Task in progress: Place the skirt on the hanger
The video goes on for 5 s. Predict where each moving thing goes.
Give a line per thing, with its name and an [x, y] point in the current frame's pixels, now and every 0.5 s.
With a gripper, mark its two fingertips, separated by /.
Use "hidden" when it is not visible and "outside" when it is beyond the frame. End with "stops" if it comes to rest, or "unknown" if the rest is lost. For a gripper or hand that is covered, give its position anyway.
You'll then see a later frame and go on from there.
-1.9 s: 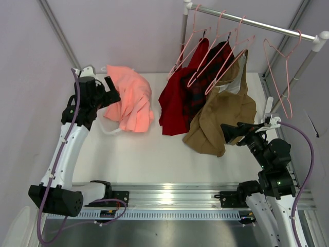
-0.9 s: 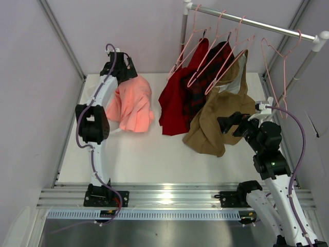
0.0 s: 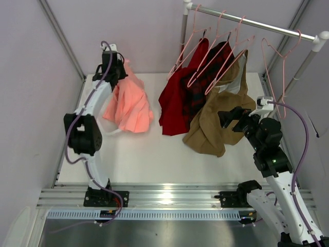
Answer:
salmon pink pleated skirt: [129, 99] [117, 94] [123, 119] [155, 121] [163, 151] [161, 167] [159, 168] stops
robot's left gripper: [123, 73]/[123, 73] [101, 56]/[101, 56] [118, 76]/[118, 76] [162, 87]/[162, 87] [154, 90]/[154, 90] [149, 128]/[149, 128] [123, 142]/[138, 143] [132, 117]/[152, 119] [147, 126]/[164, 132] [149, 131]/[164, 136] [156, 135]/[156, 135]
robot's right gripper: [220, 112]/[236, 113] [232, 101]/[249, 101] [234, 111]/[251, 112] [243, 122]/[260, 125] [237, 118]/[254, 122] [222, 122]/[237, 124] [212, 125]/[226, 127] [209, 129]/[223, 132] [212, 130]/[227, 134] stops

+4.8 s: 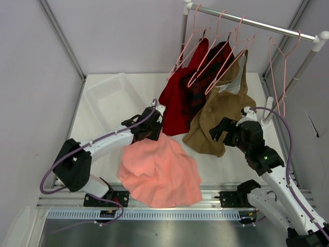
salmon pink pleated skirt: [159, 169] [159, 166] [165, 144] [168, 154] [168, 154] [168, 154] [164, 152] [159, 149] [155, 151] [155, 152] [159, 149]
robot's left gripper: [154, 134]/[159, 135] [155, 123]/[155, 123] [159, 120]/[159, 120] [167, 170]/[172, 176] [140, 146]/[158, 151] [137, 156]/[153, 162] [145, 151]/[148, 152] [120, 130]/[120, 130] [118, 148]/[118, 148] [116, 147]/[116, 147] [118, 139]/[118, 139]
robot's right gripper: [211, 131]/[226, 135] [209, 128]/[224, 131] [212, 119]/[227, 125] [200, 143]/[215, 147] [183, 151]/[198, 148] [170, 151]/[184, 146] [173, 144]/[189, 141] [167, 142]/[182, 138] [152, 145]/[164, 140] [159, 146]/[159, 146] [174, 114]/[174, 114]

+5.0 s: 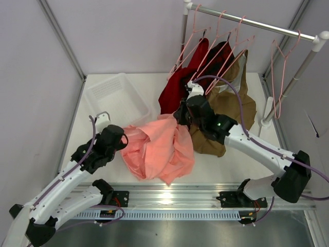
robot's left gripper: [118, 138]/[118, 138] [126, 137]/[126, 137] [129, 137]/[129, 137] [128, 138]/[128, 138] [128, 143]/[128, 143] [133, 142]/[133, 142] [133, 141]/[133, 141] [132, 142]/[132, 142] [130, 142]/[135, 142] [132, 125]/[146, 130] [144, 127]/[159, 130]
robot's right gripper: [175, 114]/[175, 114] [175, 123]/[185, 122] [159, 147]/[171, 138] [158, 153]/[168, 144] [176, 118]/[176, 118] [163, 133]/[168, 129] [159, 146]/[173, 142] [167, 138]/[167, 138] [171, 119]/[171, 119] [163, 121]/[163, 121] [165, 120]/[165, 120]

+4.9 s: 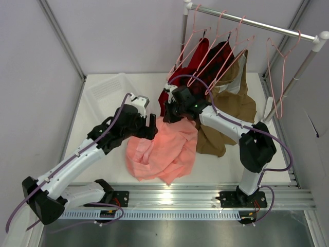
salmon pink pleated skirt: [162, 150] [162, 150] [162, 149] [162, 149] [161, 147] [158, 141] [156, 136] [153, 135] [149, 134] [154, 154] [153, 158]
robot's left gripper: [142, 126]/[157, 130] [146, 135]/[160, 133] [150, 133]/[162, 131] [156, 126]/[158, 125] [154, 110]/[154, 110] [149, 97]/[149, 97] [142, 98]/[142, 98] [135, 99]/[135, 99] [121, 97]/[121, 97] [123, 120]/[123, 120] [128, 133]/[128, 133]
robot's right gripper: [165, 120]/[165, 120] [167, 118]/[167, 118] [165, 119]/[165, 119] [165, 119]/[165, 119] [168, 124]/[178, 122] [147, 145]/[160, 140] [137, 150]/[149, 144] [144, 149]/[144, 149] [179, 132]/[179, 132] [199, 137]/[199, 137] [189, 144]/[198, 141]

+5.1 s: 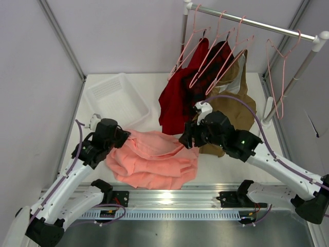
robot's left gripper: [129, 133]/[129, 133] [125, 134]/[125, 134] [123, 136]/[123, 136] [122, 136]/[122, 136] [120, 138]/[120, 138] [121, 140]/[121, 140] [113, 143]/[125, 136] [125, 141]/[134, 138] [139, 146]/[147, 144] [134, 149]/[142, 146] [129, 140]/[134, 135]
robot's right gripper: [180, 140]/[191, 135] [141, 150]/[151, 139] [130, 143]/[142, 133] [130, 144]/[140, 135] [130, 138]/[139, 130] [135, 137]/[135, 137] [142, 127]/[142, 127] [141, 131]/[141, 131] [144, 129]/[144, 129] stops

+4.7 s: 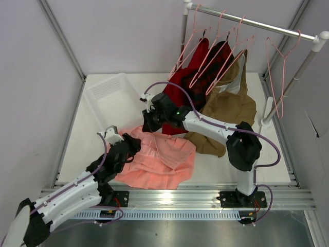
robot's left gripper: [132, 143]/[139, 139] [128, 138]/[134, 134] [130, 139]/[135, 136] [132, 136]/[136, 133] [133, 133]/[135, 131] [132, 130]/[134, 128] [131, 134]/[133, 132] [132, 135]/[132, 134] [130, 127]/[130, 127] [133, 128]/[133, 128] [130, 121]/[130, 121]
robot's right gripper: [144, 130]/[144, 130] [145, 129]/[145, 129] [145, 129]/[145, 129] [144, 129]/[144, 129] [144, 129]/[144, 129] [144, 129]/[144, 129] [144, 129]/[144, 129] [144, 129]/[144, 129] [145, 128]/[145, 128] [148, 133]/[153, 131] [150, 134]/[157, 128]

